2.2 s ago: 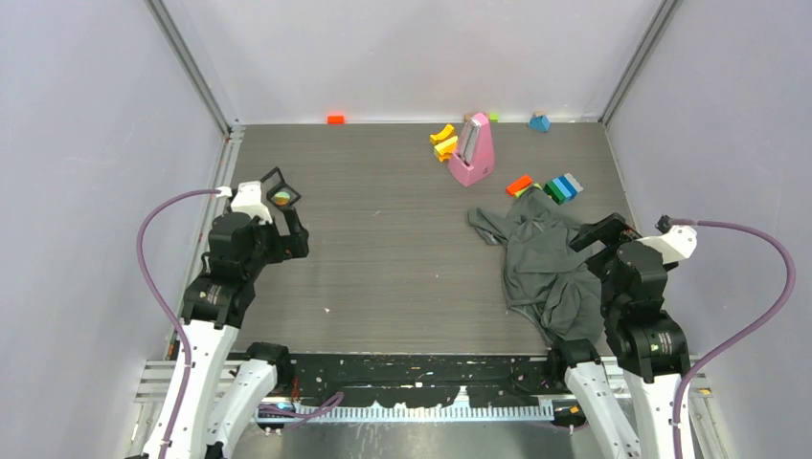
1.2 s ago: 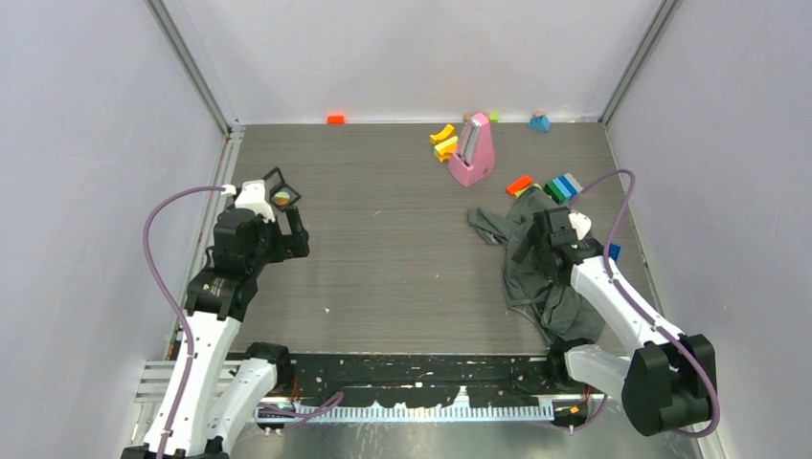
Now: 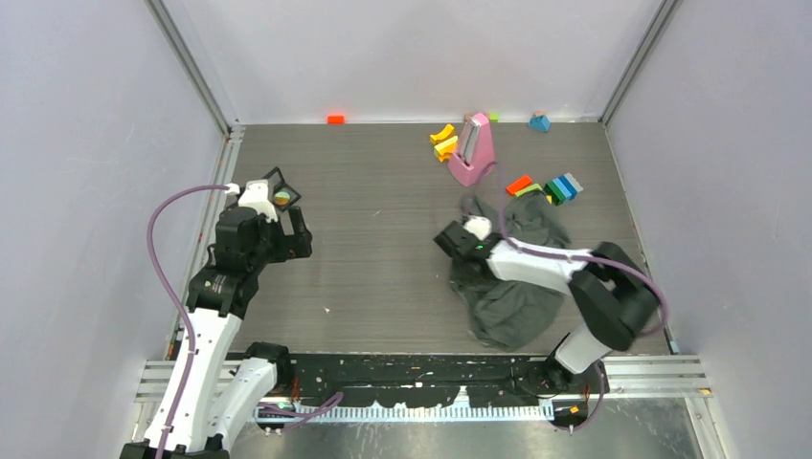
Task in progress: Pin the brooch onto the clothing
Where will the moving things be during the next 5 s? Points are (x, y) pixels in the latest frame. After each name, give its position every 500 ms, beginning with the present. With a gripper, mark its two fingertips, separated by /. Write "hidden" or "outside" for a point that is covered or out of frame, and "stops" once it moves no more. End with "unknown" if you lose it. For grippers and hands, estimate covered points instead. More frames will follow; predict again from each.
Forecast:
dark grey T-shirt: (513, 271) (442, 269) (439, 270) (433, 255) (423, 229) (412, 202) (409, 205) (407, 216) (398, 185) (391, 132) (390, 186)
robot's left gripper: (270, 238)/(310, 234) (303, 262)/(336, 254) (339, 288)/(370, 283) (349, 284)/(373, 280) (365, 262)/(366, 262) (310, 178)/(311, 178) (283, 124)/(284, 124) (295, 123)/(296, 123) (294, 65)/(296, 65) (296, 205)/(300, 204) (315, 301)/(340, 288)
robot's right gripper: (461, 280)/(461, 280) (374, 274)/(398, 272) (419, 300)/(446, 298) (407, 305)/(435, 303) (433, 285)/(433, 285) (504, 173)/(504, 173) (549, 141)/(549, 141) (527, 155)/(527, 155) (481, 91)/(481, 91) (496, 181)/(497, 181) (503, 253)/(535, 267)

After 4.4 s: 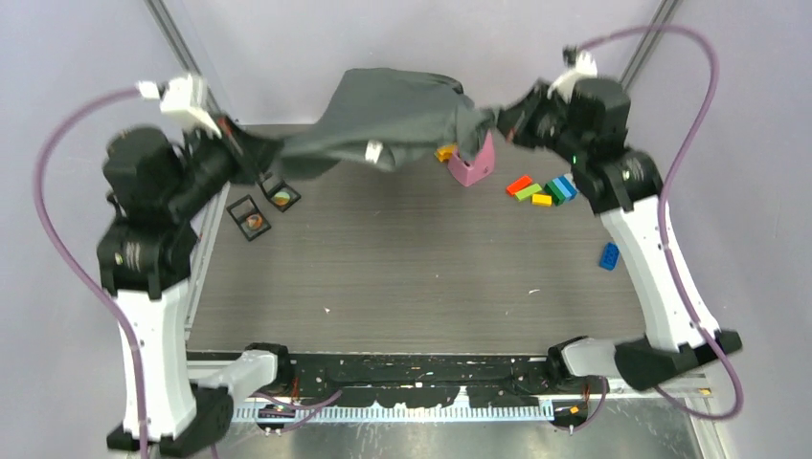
dark grey T-shirt: (391, 119) (390, 173) (390, 227) (390, 236) (393, 237) (409, 242) (409, 242) (409, 242) (411, 246) (413, 253) (413, 260)
robot's left gripper: (280, 137)/(282, 136) (313, 308)/(338, 296) (322, 272)/(347, 257) (325, 272)/(350, 255) (323, 276)/(348, 257) (310, 282)/(338, 265) (307, 288)/(336, 270) (305, 286)/(331, 268) (321, 281)/(324, 279) (314, 284)/(314, 284) (308, 284)/(309, 284)
robot's right gripper: (493, 117)/(493, 117) (504, 255)/(538, 269) (480, 276)/(502, 283) (466, 285)/(481, 287) (490, 268)/(490, 268) (518, 248)/(543, 255) (475, 293)/(502, 298) (457, 309)/(473, 310) (470, 322)/(470, 322) (478, 350)/(478, 350) (455, 289)/(487, 293)

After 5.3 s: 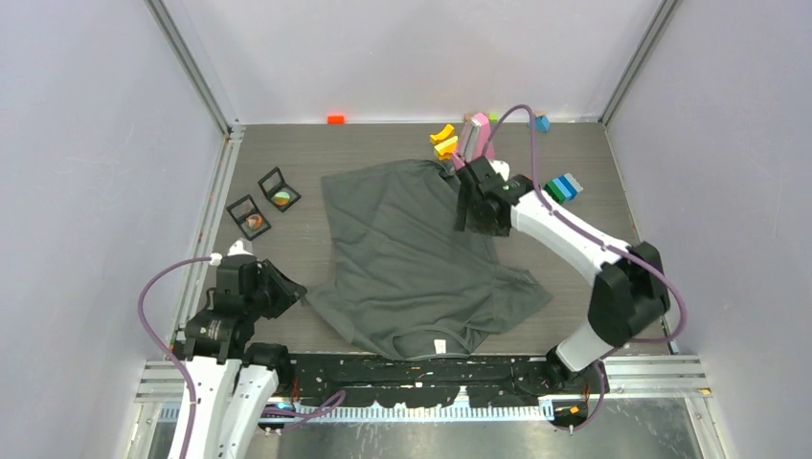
robot's left gripper: (298, 293)/(304, 288) (285, 289)/(316, 266) (306, 261)/(336, 244) (298, 249)/(331, 236) (275, 238)/(309, 224) (244, 224)/(276, 206) (244, 225)/(270, 210) (246, 223)/(268, 213) (250, 218)/(262, 214) (253, 214)/(256, 212) (251, 211)/(252, 211)
robot's right gripper: (464, 229)/(491, 233) (452, 195)/(471, 197) (458, 204)/(471, 205) (470, 206)/(470, 206) (465, 203)/(483, 204) (463, 177)/(488, 181) (468, 183)/(491, 186) (472, 191)/(491, 193) stops

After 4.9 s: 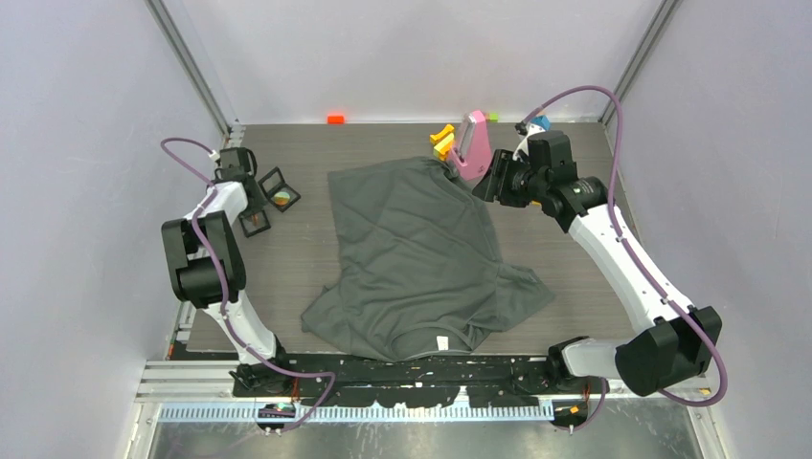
round brooch: (252, 218) hidden (362, 219) (413, 261) (420, 273) (420, 279) (420, 283) (425, 267) (429, 254) stops
robot's left gripper: (252, 212)/(253, 211) (253, 192)/(255, 192) (357, 212)/(359, 212) (411, 250)/(411, 251) (417, 262)/(416, 263) (418, 266)/(418, 267) (419, 269)/(419, 270) (422, 264)/(419, 273) (426, 262)/(424, 266) stops
robot's right gripper: (476, 192)/(492, 195) (476, 194)/(493, 197) (456, 232)/(471, 234) (431, 266)/(442, 261) (428, 267)/(433, 264) (425, 271)/(428, 268) (423, 273)/(423, 273) (433, 255)/(433, 255) (435, 246)/(435, 246) (433, 246)/(433, 246) (429, 253)/(435, 249)

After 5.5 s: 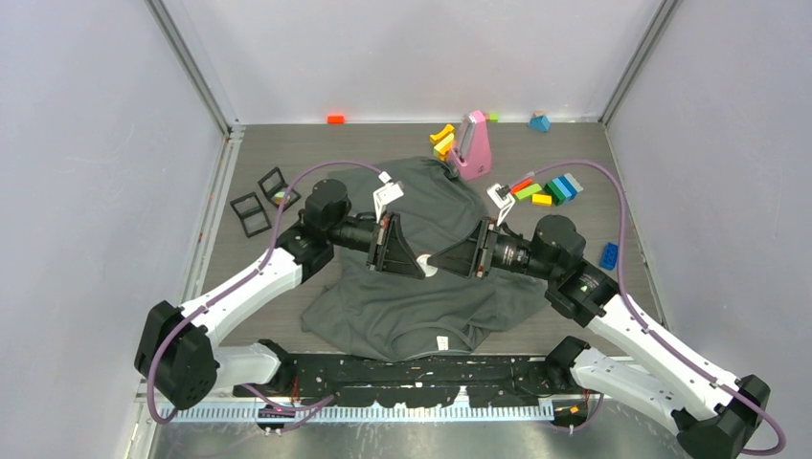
round brooch: (428, 265) (429, 271) (429, 271) (428, 272) (427, 272) (426, 271) (425, 269) (423, 265) (406, 266) (395, 272) (401, 275)
robot's left gripper: (425, 274)/(425, 274) (427, 280)/(427, 281) (427, 280)/(427, 281) (426, 281)/(426, 281) (426, 282)/(426, 283) (426, 282)/(426, 283) (422, 280)/(422, 280) (422, 274)/(422, 275) (406, 267)/(407, 268) (392, 277)/(393, 277) (397, 291)/(397, 291)
robot's right gripper: (429, 260)/(434, 257) (429, 264)/(431, 263) (430, 270)/(432, 268) (434, 272)/(436, 271) (433, 272)/(434, 271) (430, 273)/(431, 272) (425, 270)/(427, 270) (432, 263)/(450, 261) (452, 251)/(478, 253) (452, 277)/(478, 280) (447, 288)/(467, 288)

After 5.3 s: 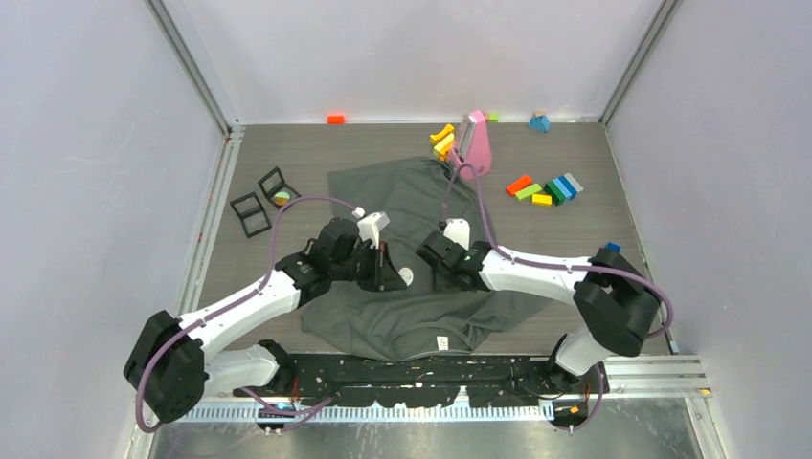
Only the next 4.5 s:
round brooch: (405, 276) (414, 271) (409, 275) (413, 278) (414, 278) (417, 279) (428, 284) (431, 284) hidden hidden
robot's left gripper: (404, 284)/(405, 284) (412, 280)/(413, 280) (407, 282)/(408, 282) (413, 287)/(414, 287) (413, 287)/(414, 287) (413, 286)/(414, 286) (426, 293)/(427, 293) (431, 292)/(432, 292) stops
robot's right gripper: (439, 283)/(454, 282) (439, 283)/(447, 283) (442, 285)/(442, 285) (442, 276)/(442, 276) (443, 283)/(462, 283) (449, 284)/(450, 284) (451, 289)/(451, 289) (447, 287)/(447, 287) (442, 288)/(442, 288) (441, 293)/(441, 293)

